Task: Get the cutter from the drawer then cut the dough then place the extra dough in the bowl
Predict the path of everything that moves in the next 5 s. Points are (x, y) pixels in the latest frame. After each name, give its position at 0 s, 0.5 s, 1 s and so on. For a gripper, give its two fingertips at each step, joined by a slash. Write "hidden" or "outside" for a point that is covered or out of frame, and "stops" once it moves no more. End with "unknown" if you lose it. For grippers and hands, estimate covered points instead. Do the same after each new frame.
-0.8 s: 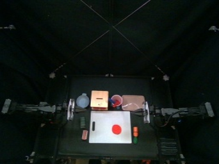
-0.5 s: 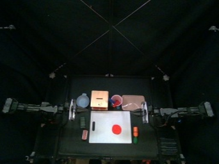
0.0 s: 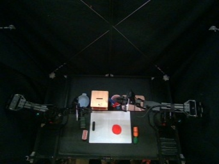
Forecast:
left gripper: (92, 110)/(92, 111) (95, 111)/(95, 112) (99, 110)/(98, 111) (100, 109)/(100, 111) (101, 109)/(101, 111) (100, 110)/(100, 112) (102, 110)/(101, 112) (101, 110)/(101, 111) (101, 110)/(101, 111) (101, 111)/(101, 112) (101, 113)/(101, 114)
right gripper: (113, 99)/(113, 100) (102, 98)/(102, 99) (100, 98)/(100, 100) stops

